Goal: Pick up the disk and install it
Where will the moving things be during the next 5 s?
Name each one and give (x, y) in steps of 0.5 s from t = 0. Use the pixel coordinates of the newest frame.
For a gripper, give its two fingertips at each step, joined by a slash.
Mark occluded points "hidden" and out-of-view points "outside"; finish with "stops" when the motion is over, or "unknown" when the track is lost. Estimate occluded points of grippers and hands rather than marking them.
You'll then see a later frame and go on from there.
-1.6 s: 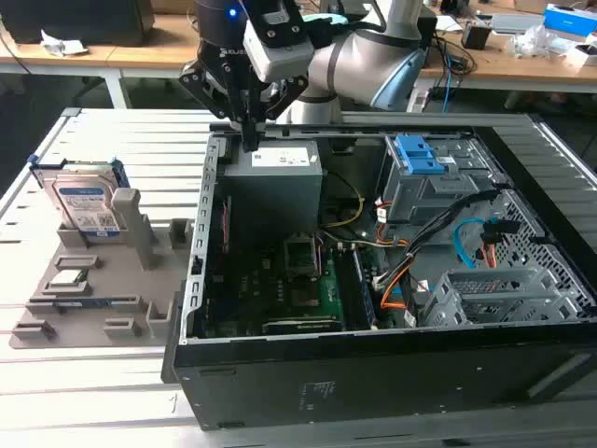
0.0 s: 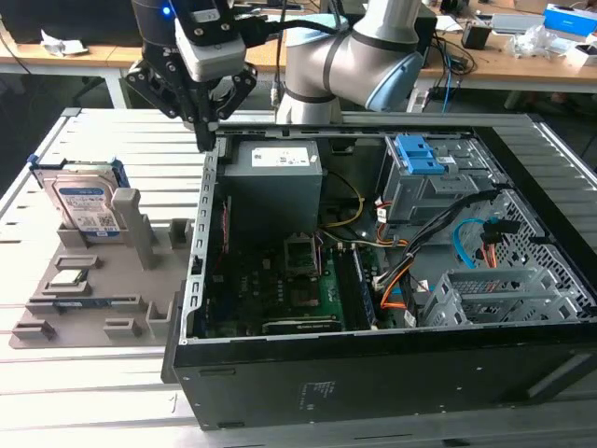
gripper: (221, 162)/(220, 162) (205, 163)/(205, 163) (197, 164)/(196, 164) (185, 164)/(184, 165) (172, 165)/(172, 165) (155, 166)/(155, 166) (140, 167)/(140, 167) (130, 168)/(129, 168) (120, 168)/(119, 168) (107, 169)/(107, 169) (96, 169)/(96, 169)

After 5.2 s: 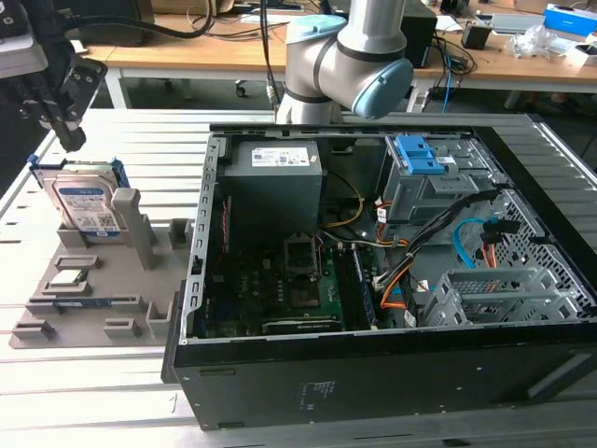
gripper: (93, 170)/(92, 170) (83, 170)/(83, 170) (70, 171)/(70, 171) (58, 172)/(57, 172) (48, 172)/(47, 172) (39, 173)/(39, 173) (28, 173)/(27, 173) (16, 174)/(15, 174) (12, 174)/(11, 174) stops

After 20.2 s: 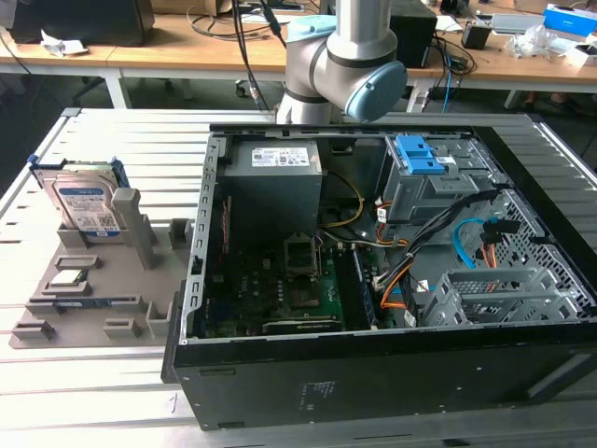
gripper: outside outside (0, 176)/(0, 176) (3, 176)/(3, 176) (10, 175)/(10, 176) (10, 176)/(9, 176) (9, 176)/(9, 176) (13, 172)/(6, 181) (17, 164)/outside (20, 161)/outside (25, 156)/(5, 182)

